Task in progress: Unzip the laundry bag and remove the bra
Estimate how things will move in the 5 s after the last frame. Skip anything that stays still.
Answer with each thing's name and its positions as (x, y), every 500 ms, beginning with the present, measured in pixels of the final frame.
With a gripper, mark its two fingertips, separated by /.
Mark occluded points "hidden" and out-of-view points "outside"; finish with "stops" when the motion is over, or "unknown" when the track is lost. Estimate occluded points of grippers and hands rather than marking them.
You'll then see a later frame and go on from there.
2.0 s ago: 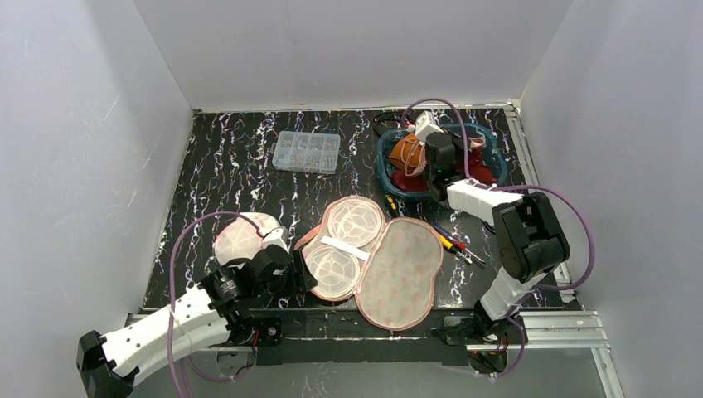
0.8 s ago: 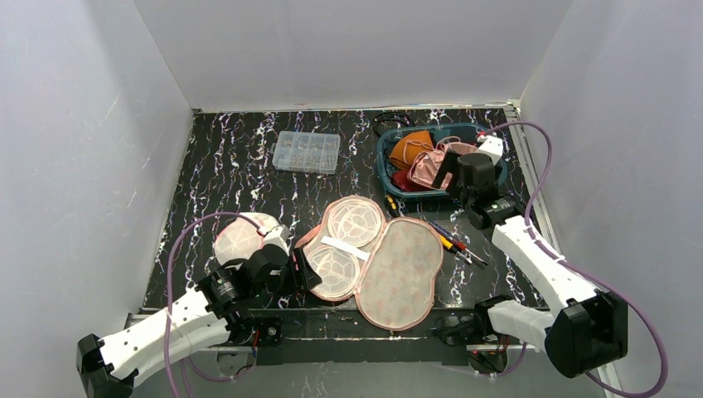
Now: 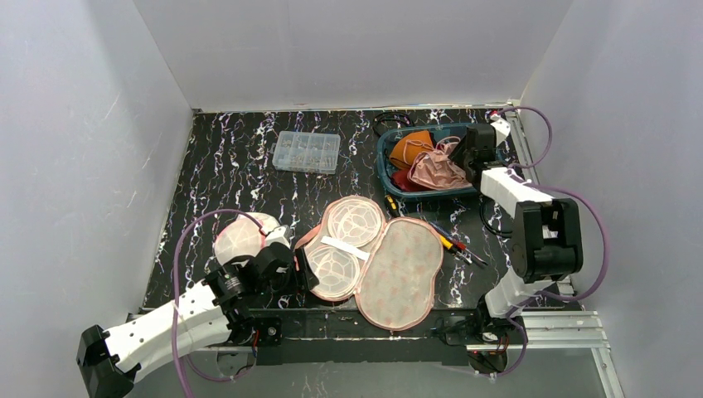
peach patterned laundry bag: (371, 263) (371, 263) (371, 263) (371, 263) (371, 263) (372, 254) (359, 253) (345, 249) stops
robot's left gripper: (300, 283)/(317, 280) (295, 273)/(313, 270) (296, 264)/(316, 266) (297, 265)/(316, 267) (298, 266)/(317, 266) (299, 262)/(319, 264) (323, 253)/(343, 259) (332, 246)/(353, 251) (323, 244)/(346, 247) (297, 251)/(319, 251) (289, 255)/(313, 256)
robot's right gripper: (456, 153)/(466, 160) (445, 125)/(466, 137) (420, 232)/(439, 240) (433, 262)/(447, 271) (438, 267)/(438, 267) (431, 231)/(431, 231) (396, 225)/(396, 225) (361, 216)/(361, 216) (347, 215)/(347, 215) (333, 210)/(336, 212) (321, 204)/(344, 209)

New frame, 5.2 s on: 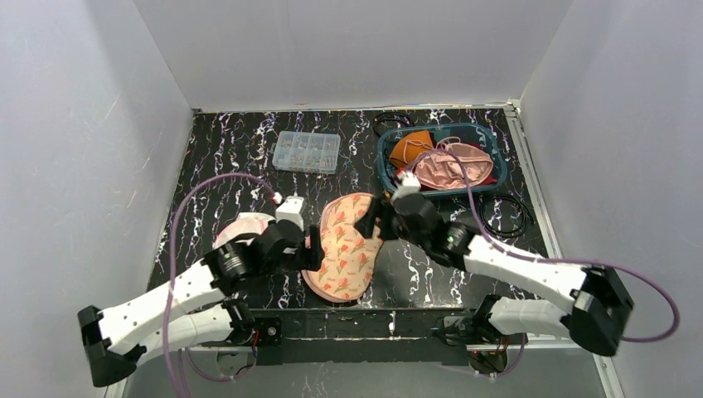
robot's left gripper: (298, 248)/(323, 252) (307, 242)/(330, 243) (302, 252)/(326, 252) (312, 258)/(330, 257) (304, 253)/(325, 249) (293, 247)/(316, 242) (301, 245)/(327, 240) (302, 248)/(326, 242) (314, 248)/(321, 246) (315, 248)/(317, 247) (324, 242)/(326, 241)
robot's right gripper: (355, 224)/(376, 223) (376, 254)/(393, 256) (363, 246)/(374, 248) (357, 243)/(367, 243) (356, 233)/(378, 227) (372, 269)/(391, 263) (370, 262)/(389, 259) (370, 266)/(388, 263) (371, 265)/(388, 262) (373, 263)/(390, 261) (376, 265)/(393, 263)

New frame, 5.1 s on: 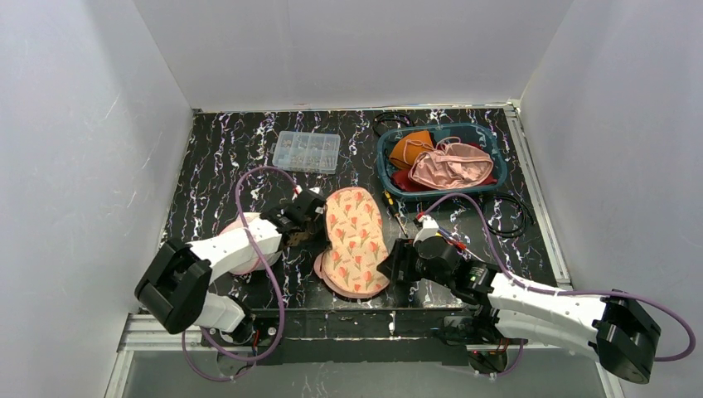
peach patterned laundry bag: (354, 243) (338, 227) (303, 188) (284, 178) (267, 179) (254, 179) stops
robot's left gripper: (329, 246)/(331, 246) (326, 219)/(328, 218) (286, 164)/(289, 164) (234, 135)/(236, 134) (232, 178)/(233, 177) (219, 187)/(235, 172) (244, 192)/(248, 187) (242, 189)/(245, 185) (228, 191)/(245, 173) (223, 239)/(241, 217) (205, 257)/(227, 231)
robot's right gripper: (378, 267)/(395, 265) (382, 266)/(399, 264) (381, 264)/(399, 261) (374, 269)/(391, 265) (370, 271)/(387, 266) (369, 270)/(386, 264) (371, 269)/(388, 264) (372, 268)/(390, 262) (325, 249)/(345, 240) (263, 242)/(285, 236) (249, 245)/(267, 239)

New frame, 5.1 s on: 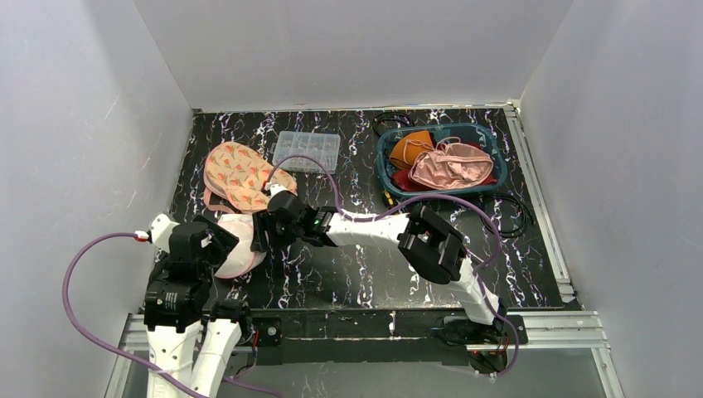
round white mesh laundry bag: (236, 245) (283, 247) (330, 249) (366, 252) (369, 253) (370, 254) (371, 256) (372, 271) (368, 285) stops
robot's left gripper: (206, 259)/(227, 232) (209, 258)/(232, 234) (258, 241)/(278, 228) (300, 260)/(315, 252) (313, 260)/(329, 252) (311, 265)/(326, 258) (313, 276)/(327, 268) (315, 271)/(330, 264) (325, 264)/(341, 259) (342, 272)/(357, 272) (346, 274)/(348, 275)
robot's right gripper: (253, 247)/(269, 242) (278, 249)/(278, 249) (344, 242)/(344, 242) (388, 270)/(397, 267) (382, 246)/(405, 242) (379, 219)/(402, 217) (368, 227)/(386, 221) (386, 251)/(386, 251) (380, 264)/(380, 264) (373, 268)/(373, 268) (368, 258)/(383, 247)

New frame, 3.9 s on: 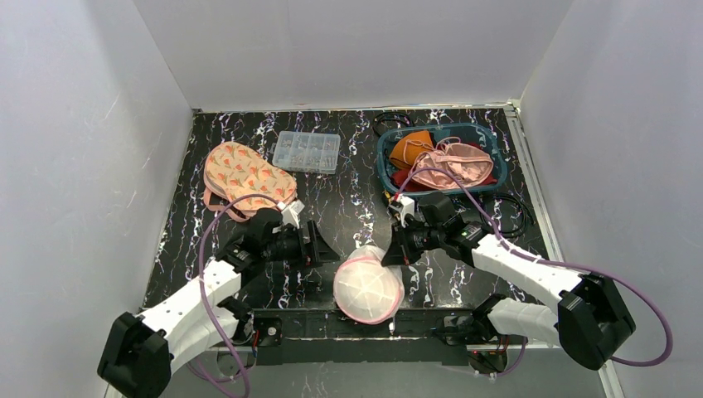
round white mesh laundry bag: (368, 285) (366, 284) (365, 283) (349, 270) (330, 251) (343, 257) (357, 263) (362, 255) (370, 243) (362, 242) (364, 244)
robot's left gripper: (323, 263)/(339, 258) (340, 271)/(356, 270) (346, 275)/(348, 275) (332, 253)/(333, 252) (312, 234)/(313, 233) (344, 248)/(345, 249) (347, 259)/(347, 261) (351, 249)/(351, 253) (321, 232)/(339, 247) (326, 257)/(335, 246) (338, 254)/(342, 249)
robot's right gripper: (381, 263)/(381, 263) (374, 268)/(374, 268) (367, 263)/(381, 252) (380, 248)/(397, 244) (377, 248)/(393, 248) (383, 241)/(399, 226) (365, 260)/(373, 241) (359, 261)/(359, 261) (364, 236)/(364, 236) (356, 231)/(356, 231) (362, 228)/(362, 228)

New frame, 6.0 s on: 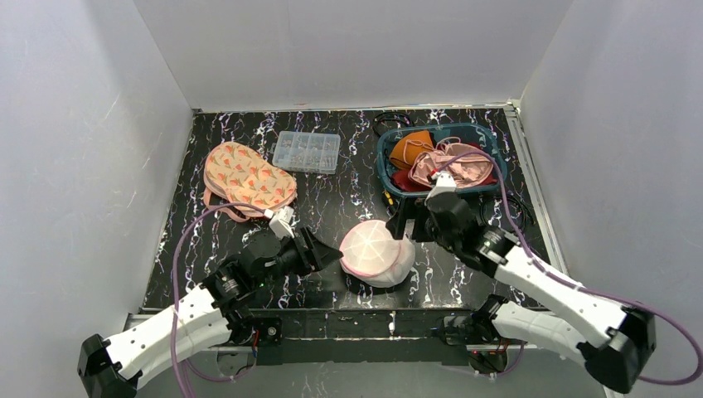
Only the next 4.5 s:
round white mesh laundry bag: (377, 254) (377, 254) (380, 260) (377, 259) (362, 252) (353, 247) (354, 238) (359, 230) (358, 238) (353, 240)
robot's left gripper: (328, 256)/(342, 252) (339, 272)/(355, 261) (348, 273)/(360, 265) (351, 265)/(352, 264) (344, 238)/(345, 238) (343, 240)/(344, 239) (345, 228)/(346, 227) (345, 226)/(345, 225) (332, 246)/(339, 234) (322, 262)/(330, 250)
robot's right gripper: (388, 224)/(415, 224) (375, 225)/(394, 225) (383, 241)/(387, 242) (373, 244)/(387, 248) (376, 246)/(390, 244) (384, 247)/(397, 249) (373, 251)/(382, 259) (370, 244)/(371, 246) (370, 246)/(370, 246) (364, 250)/(364, 250)

